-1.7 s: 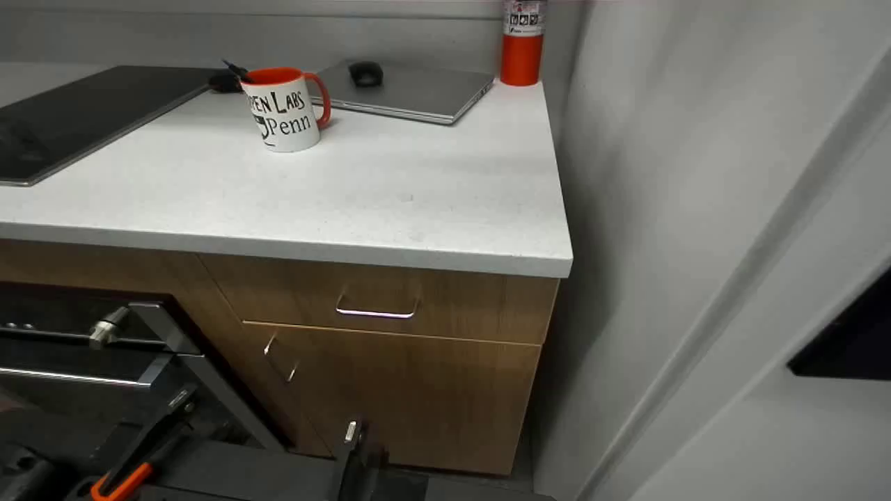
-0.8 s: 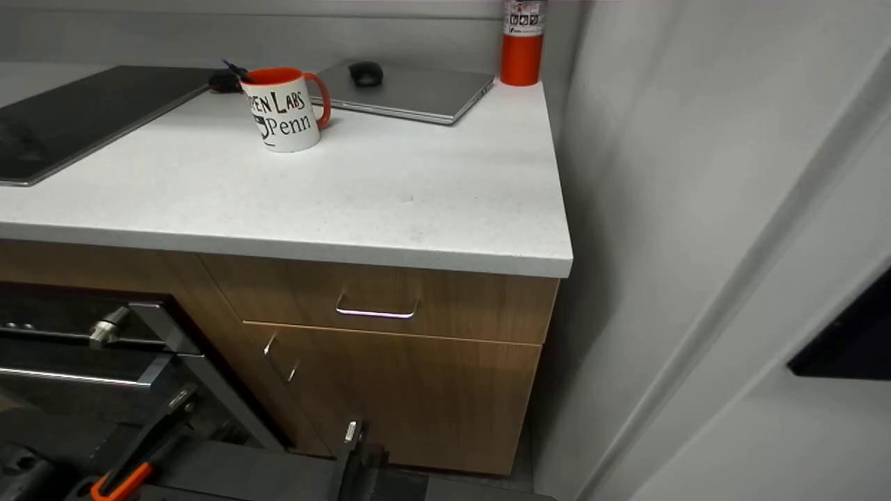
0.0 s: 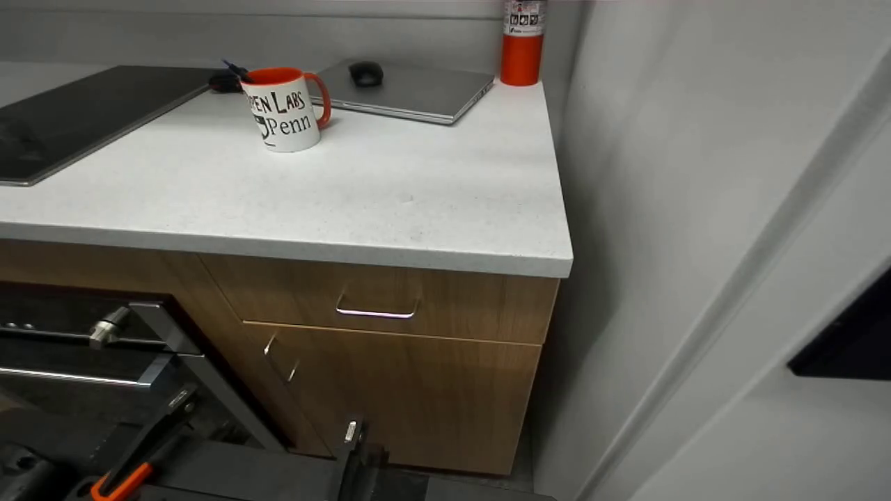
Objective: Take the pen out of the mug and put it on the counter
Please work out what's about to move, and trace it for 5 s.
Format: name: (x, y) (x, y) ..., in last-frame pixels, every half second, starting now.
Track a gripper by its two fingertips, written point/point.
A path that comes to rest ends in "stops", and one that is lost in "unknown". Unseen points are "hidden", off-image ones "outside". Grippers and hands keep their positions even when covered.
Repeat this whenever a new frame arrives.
black robot gripper: outside outside outside outside outside outside outside (178, 33)/(266, 28) (177, 33)/(264, 28) (177, 45)/(262, 37) (178, 64)/(259, 52)

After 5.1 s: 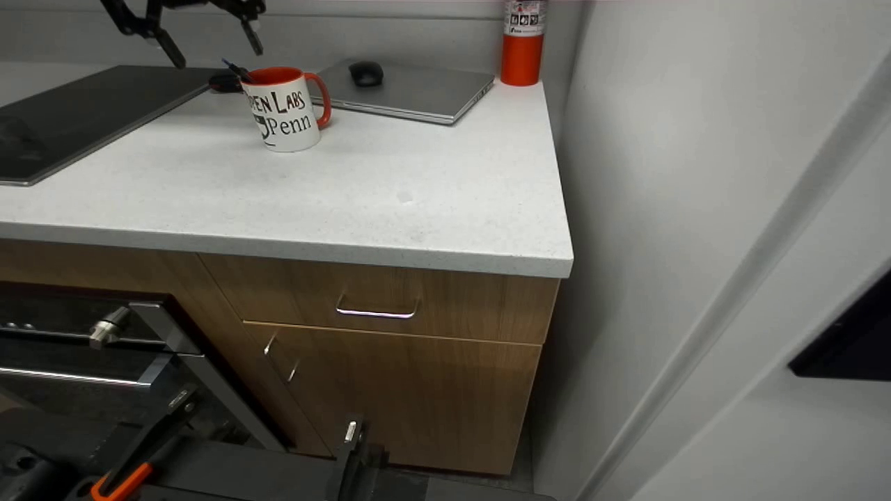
black pen: (259, 99) (259, 99) (259, 99) (262, 96) (258, 74) (270, 20) (290, 2) (315, 73) (349, 111) (372, 113) (377, 115)
black robot gripper: (182, 67)/(260, 54) (200, 77)/(262, 62) (217, 86)/(265, 70) (231, 71)/(252, 63) (236, 52)/(249, 48) outside outside (298, 75)/(313, 68) (329, 82)/(343, 76) (359, 89)/(373, 85) (368, 92)/(381, 88)

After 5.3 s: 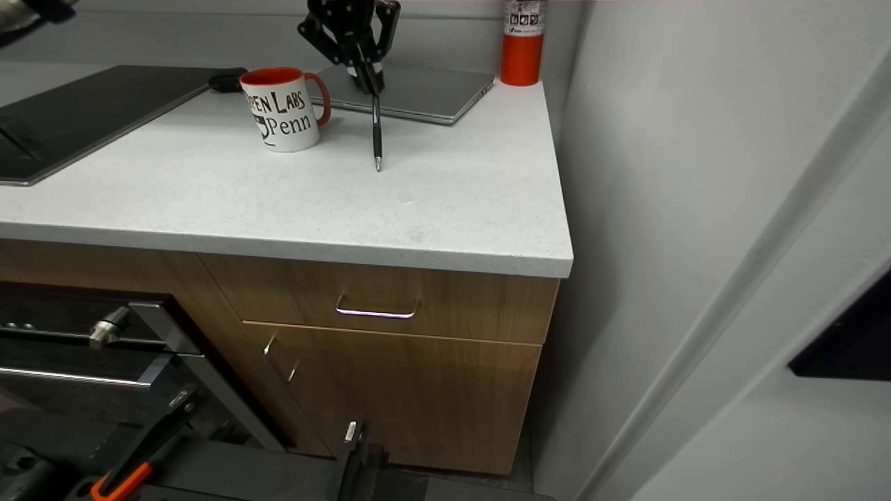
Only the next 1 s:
black pen: (376, 116) (397, 149) (420, 150)
black robot gripper: (368, 93)/(381, 89) (357, 93)/(388, 88) (341, 88)/(402, 78)

